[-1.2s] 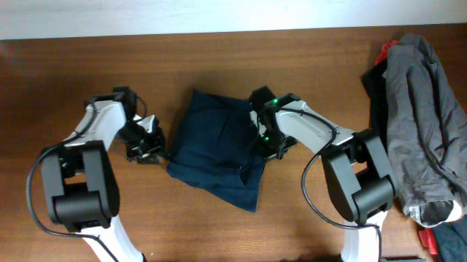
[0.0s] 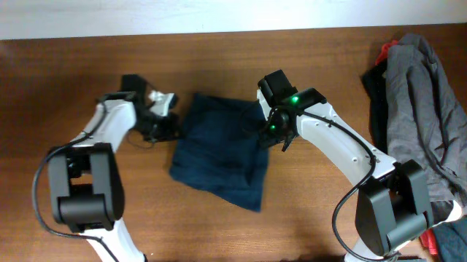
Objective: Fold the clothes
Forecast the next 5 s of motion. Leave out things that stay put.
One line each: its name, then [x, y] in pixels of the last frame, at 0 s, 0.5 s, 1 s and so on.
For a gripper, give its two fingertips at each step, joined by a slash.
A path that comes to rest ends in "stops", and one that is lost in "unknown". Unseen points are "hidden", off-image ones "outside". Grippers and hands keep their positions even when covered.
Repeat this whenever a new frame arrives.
folded navy blue garment: [221, 150] [137, 138] [91, 146] [91, 149] [96, 144] [104, 134] stops
robot's left gripper: [179, 135]/[179, 135] [91, 151]/[91, 151] [58, 177]/[58, 177] [63, 190]/[66, 178] [85, 189]/[88, 182] [102, 180]/[106, 171] [46, 135]/[72, 123] [78, 111]/[124, 119] stops
robot's right gripper: [262, 139]/[276, 134] [261, 138]/[276, 133] [260, 138]/[276, 133] [259, 138]/[276, 132] [258, 135]/[274, 130] [257, 135]/[274, 129] [268, 102]/[288, 96] [317, 101]/[352, 94] [327, 110]/[376, 99] [331, 110]/[380, 101] [353, 155]/[402, 153]

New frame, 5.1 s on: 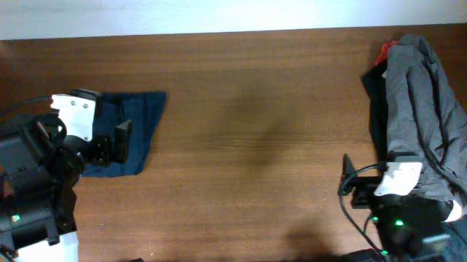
robot's left gripper: [80, 112]/[126, 121] [80, 112]/[127, 121] [81, 112]/[126, 121] [81, 112]/[126, 121] [77, 126]/[125, 133] [89, 173]/[137, 176] [107, 173]/[150, 178] [112, 166]/[153, 171] stops
robot's right gripper: [345, 156]/[390, 155] [327, 166]/[365, 165] [324, 168]/[362, 167] stops

